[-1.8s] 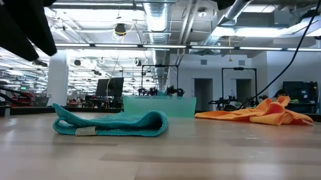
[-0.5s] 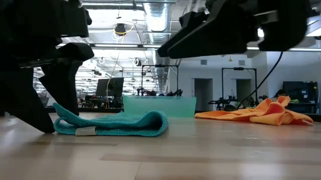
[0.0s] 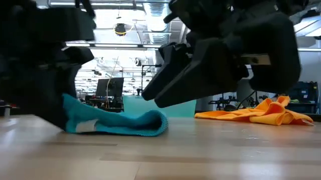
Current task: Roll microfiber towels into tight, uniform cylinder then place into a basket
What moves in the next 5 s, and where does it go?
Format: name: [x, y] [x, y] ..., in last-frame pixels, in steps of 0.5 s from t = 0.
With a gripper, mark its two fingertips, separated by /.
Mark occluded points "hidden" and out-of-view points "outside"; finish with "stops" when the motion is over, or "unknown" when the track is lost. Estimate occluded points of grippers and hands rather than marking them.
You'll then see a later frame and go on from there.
teal microfiber towel: [114, 121] [119, 120] [121, 119] [121, 117] [107, 102] [110, 85] [113, 88] [119, 99] [119, 100] [119, 102] [122, 110]
robot's left gripper: [82, 119]/[75, 124] [92, 120]/[91, 120] [94, 120]/[94, 120] [91, 120]/[91, 120] [66, 102]/[66, 102] [63, 55]/[62, 55] [91, 59]/[91, 59] [86, 84]/[86, 85] [87, 85]/[87, 85] [84, 89]/[84, 90] [90, 88]/[91, 90]
robot's right gripper: [156, 101]/[143, 95] [170, 120]/[154, 110] [169, 140]/[155, 127] [166, 130]/[164, 129] [162, 89]/[161, 88] [167, 42]/[166, 42] [164, 75]/[164, 75] [157, 60]/[157, 60] [162, 69]/[162, 69] [155, 83]/[156, 83] [159, 100]/[159, 100]

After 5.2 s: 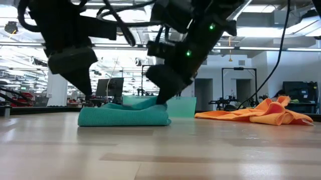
teal microfiber towel: [125, 114] [123, 112] [116, 110] [108, 108] [107, 112] [106, 116] [101, 116] [95, 116] [92, 116] [95, 116] [97, 116]
robot's left gripper: [87, 89]/[89, 93] [58, 83]/[59, 89] [48, 79]/[48, 85] [37, 77]/[37, 83] [64, 79]/[65, 84] [69, 95]/[71, 99] [101, 96]/[103, 100] [92, 113]/[94, 116] [76, 113]/[77, 117] [65, 109]/[66, 114] [74, 83]/[76, 86]
robot's right gripper: [157, 101]/[158, 101] [148, 94]/[149, 94] [133, 82]/[133, 82] [127, 81]/[127, 81] [125, 82]/[129, 83] [155, 52]/[158, 55] [188, 90]/[186, 89] [158, 70]/[160, 72] [119, 90]/[122, 92] [127, 119]/[131, 119] [145, 72]/[146, 74]

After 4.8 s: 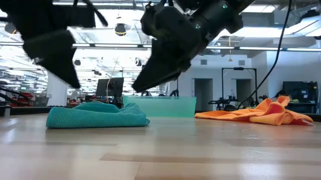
teal microfiber towel: [97, 116] [97, 116] [97, 116] [97, 116] [94, 117] [90, 117] [87, 117] [86, 116] [84, 115] [80, 114] [79, 111]
robot's left gripper: [78, 83]/[79, 87] [44, 96]/[46, 98] [57, 91]/[61, 86] [60, 106]/[67, 102] [57, 116]/[67, 110] [46, 122]/[57, 116] [34, 111]/[45, 104] [46, 124]/[62, 118] [69, 113]/[73, 112] [72, 109]/[73, 109] [70, 99]/[70, 100]
robot's right gripper: [133, 86]/[136, 88] [170, 69]/[171, 70] [180, 69]/[181, 73] [152, 80]/[157, 85] [132, 92]/[141, 101] [121, 106]/[130, 117] [124, 111]/[131, 118] [123, 110]/[129, 117] [123, 110]/[125, 113] [123, 115]/[124, 115] [127, 112]/[127, 111]

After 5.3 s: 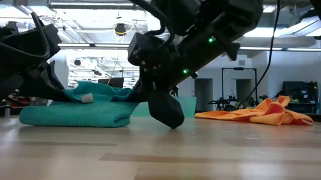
teal microfiber towel: [79, 108] [75, 108] [78, 107] [81, 107] [83, 108] [89, 112] [90, 112] [90, 112] [90, 112] [95, 115] [103, 116]
robot's left gripper: [67, 100]/[67, 100] [63, 100]/[62, 100] [58, 98]/[58, 98] [52, 99]/[51, 100] [54, 100]/[53, 100] [51, 102]/[42, 108] [66, 69]/[65, 74] [97, 90]/[99, 93] [104, 95]/[105, 96] [102, 118]/[103, 120] [102, 110]/[103, 111]
robot's right gripper: [129, 103]/[129, 102] [129, 103]/[129, 103] [133, 100]/[132, 99] [137, 105]/[136, 103] [140, 109]/[139, 108] [141, 110]/[140, 109] [142, 110]/[141, 109] [142, 110]/[141, 109] [142, 109]/[141, 109] [142, 107]/[141, 107] [142, 107]/[140, 106]

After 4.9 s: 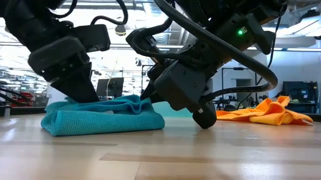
teal microfiber towel: [102, 116] [104, 116] [105, 116] [104, 116] [104, 116] [104, 116] [104, 116] [107, 115] [111, 114] [108, 113] [108, 112]
robot's left gripper: [102, 109]/[102, 110] [103, 114]/[103, 115] [103, 114]/[103, 114] [103, 114]/[103, 114] [103, 114]/[103, 115] [102, 115]/[102, 115] [102, 115]/[102, 115] [105, 115]/[106, 115] [111, 114]/[112, 115] [119, 102]/[119, 102] [118, 103]/[119, 104]
robot's right gripper: [142, 108]/[141, 107] [144, 105]/[139, 99] [148, 94]/[141, 83] [154, 77]/[150, 66] [188, 69]/[185, 65] [186, 110]/[180, 100] [162, 127]/[151, 108] [154, 130]/[145, 113] [153, 127]/[153, 125] [144, 113]/[144, 112] [143, 107]/[142, 106]

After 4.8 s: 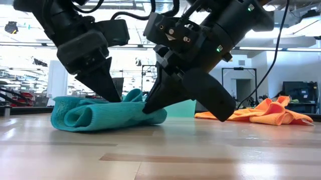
teal microfiber towel: [108, 112] [107, 112] [108, 110] [108, 106] [109, 106] [111, 106] [113, 106] [113, 105] [113, 105] [112, 109] [111, 114]
robot's left gripper: [119, 103]/[120, 103] [120, 119]/[120, 119] [122, 119]/[122, 120] [121, 119]/[122, 120] [122, 118]/[122, 119] [124, 116]/[123, 118] [122, 113]/[121, 116] [112, 96]/[111, 99] [121, 58]/[122, 59] [126, 89]/[128, 89] [107, 104]/[109, 104]
robot's right gripper: [145, 110]/[145, 109] [137, 100]/[137, 99] [132, 90]/[132, 90] [130, 91]/[130, 91] [133, 98]/[133, 98] [141, 112]/[141, 112] [140, 122]/[140, 121] stops

